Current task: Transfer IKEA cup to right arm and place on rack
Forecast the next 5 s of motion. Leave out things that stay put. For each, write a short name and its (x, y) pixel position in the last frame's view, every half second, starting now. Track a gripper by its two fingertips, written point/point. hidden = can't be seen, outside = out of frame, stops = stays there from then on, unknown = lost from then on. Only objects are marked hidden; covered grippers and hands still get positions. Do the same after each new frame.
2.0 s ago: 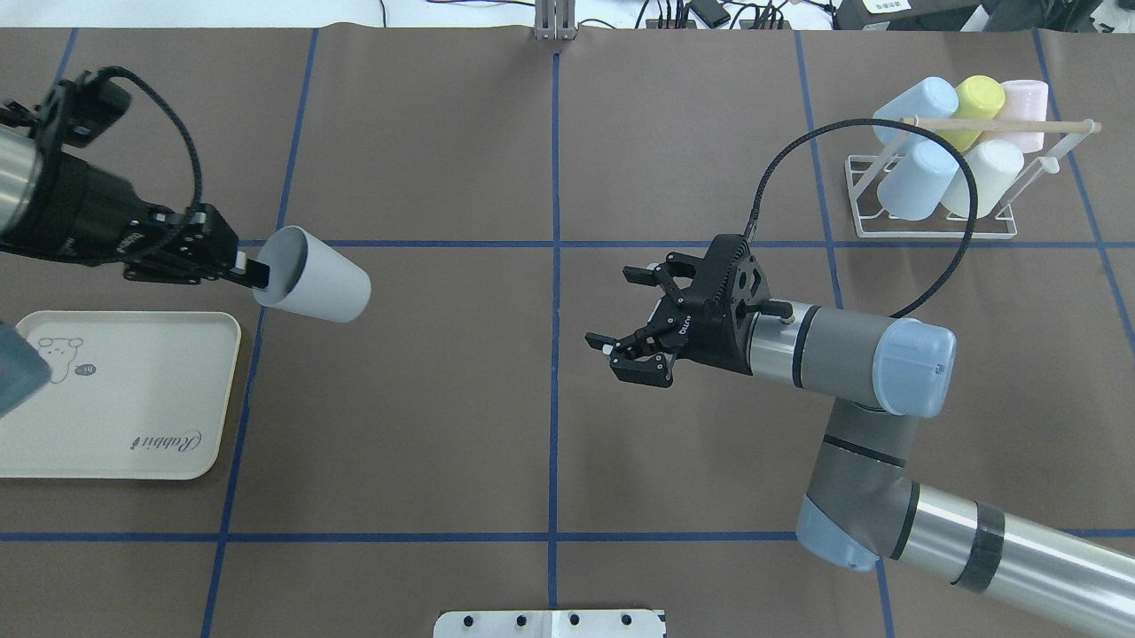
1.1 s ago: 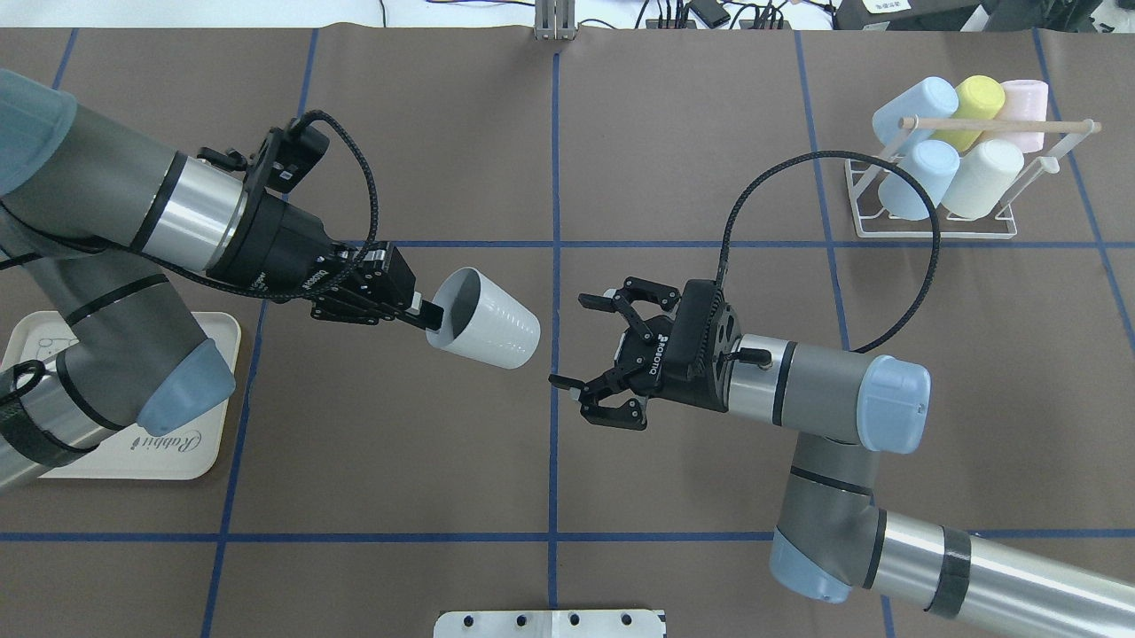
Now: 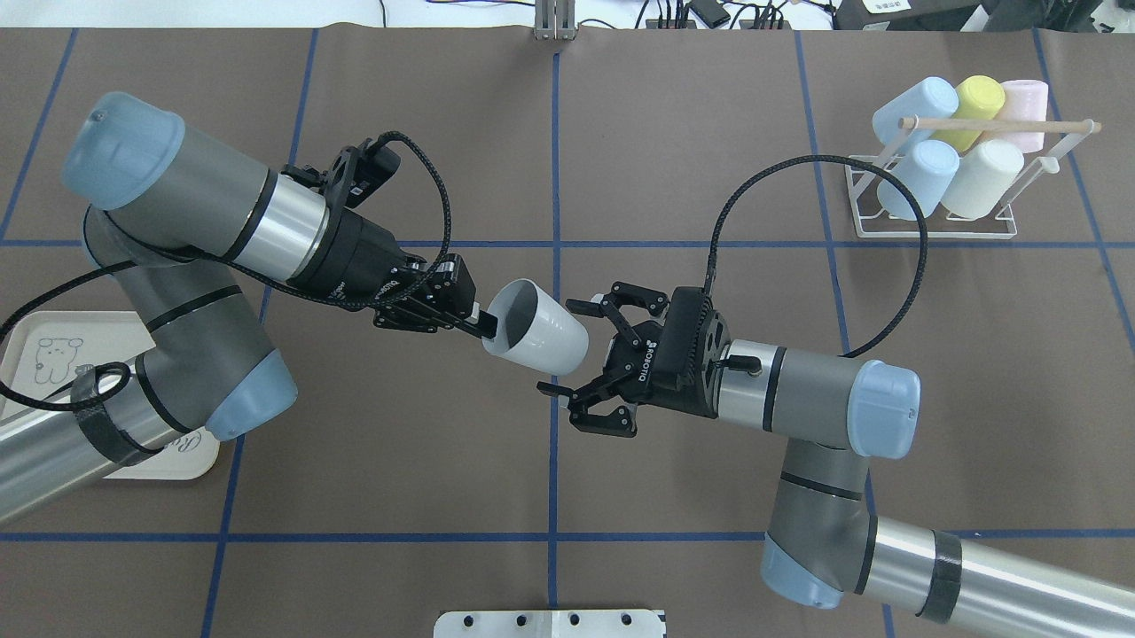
light grey cup: (536, 328) (545, 336) (546, 335) (548, 333) (582, 294) (621, 247) (674, 215) (860, 132) (995, 93) (1087, 92) (1088, 113)
robot's left gripper: (490, 329)/(490, 329) (499, 338)/(500, 338) (501, 339)/(502, 339) (489, 342)/(510, 333) (432, 311)/(484, 284) (339, 270)/(390, 244) (189, 222)/(243, 221) (21, 209)/(76, 227) (3, 214)/(58, 234) stops
robot's right gripper: (541, 383)/(567, 309) (538, 383)/(563, 312) (537, 375)/(557, 319) (538, 373)/(557, 318) (561, 336)/(579, 283) (616, 285)/(633, 233) (712, 238)/(722, 183) (890, 159)/(885, 100) (1069, 76)/(1035, 29) outside/(1120, 34) outside/(1093, 68)

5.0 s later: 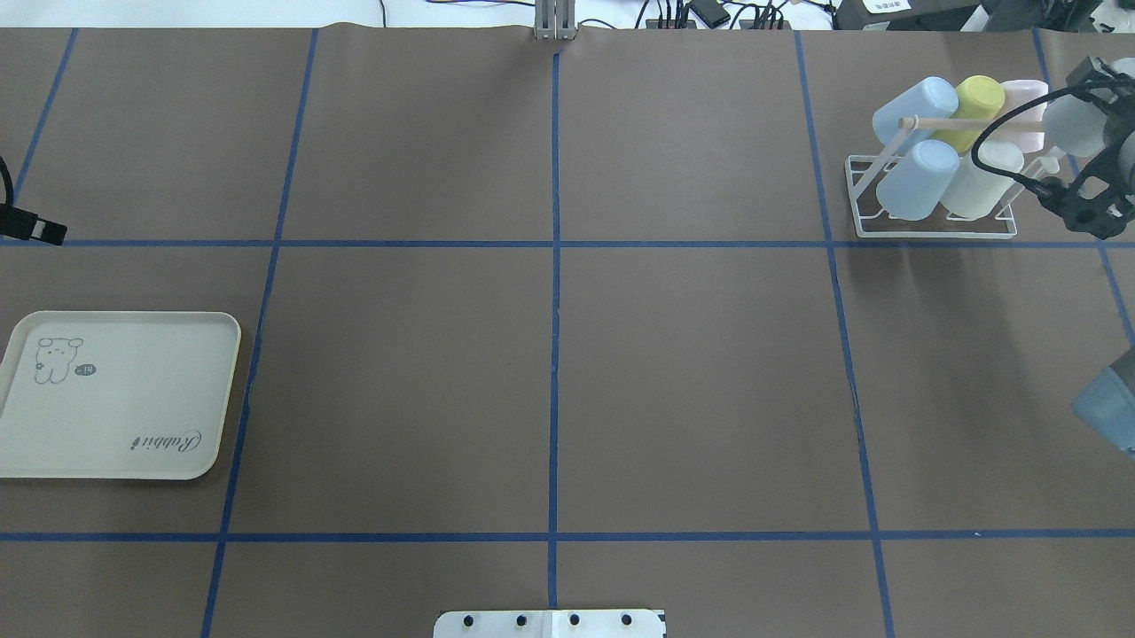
light grey cup: (1087, 113) (1082, 132) (1082, 140) (1076, 146) (1073, 151) (1064, 152) (1057, 149) (1030, 179) stops
robot's right gripper: outside/(1092, 69) (1129, 119)/(1079, 95) (1128, 126)/(1077, 103) (1121, 134)/(1070, 112) (1115, 139)/(1064, 118) (1102, 141)/(1051, 120) (1095, 137)/(1045, 116) (1104, 142)/(1035, 114) (1090, 127)/(1023, 95) (1095, 118)/(1065, 57) (1133, 151)/outside

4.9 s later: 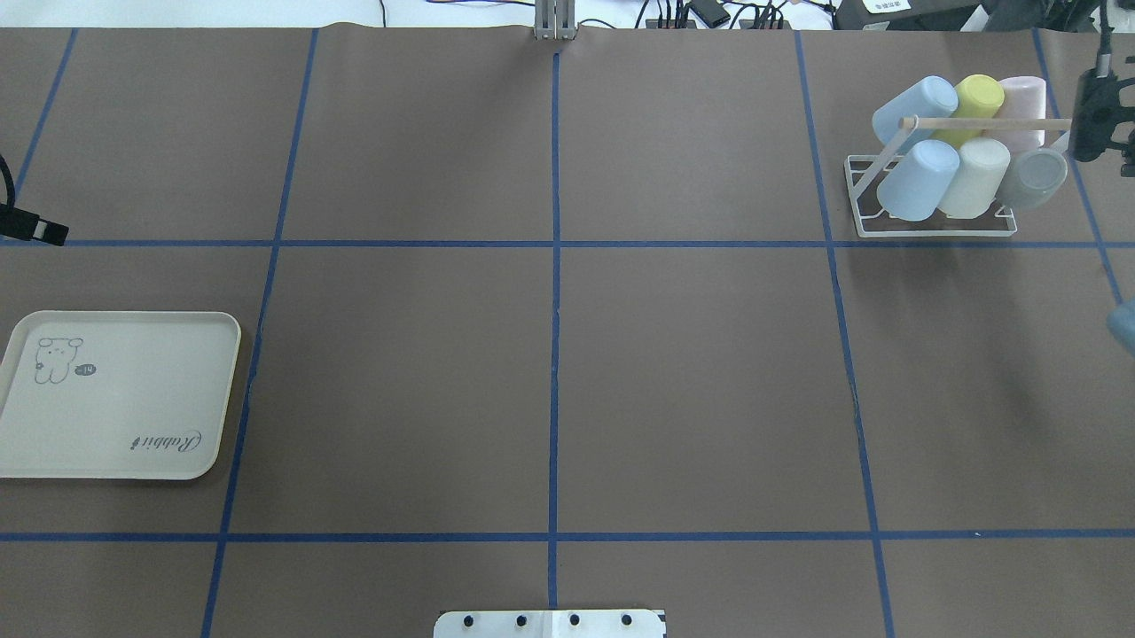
robot's left gripper: (7, 217)/(61, 236) outside/(49, 224) outside outside outside outside outside outside outside outside outside
robot's right gripper: (1120, 142)/(1132, 66) outside outside outside outside outside outside outside outside stops

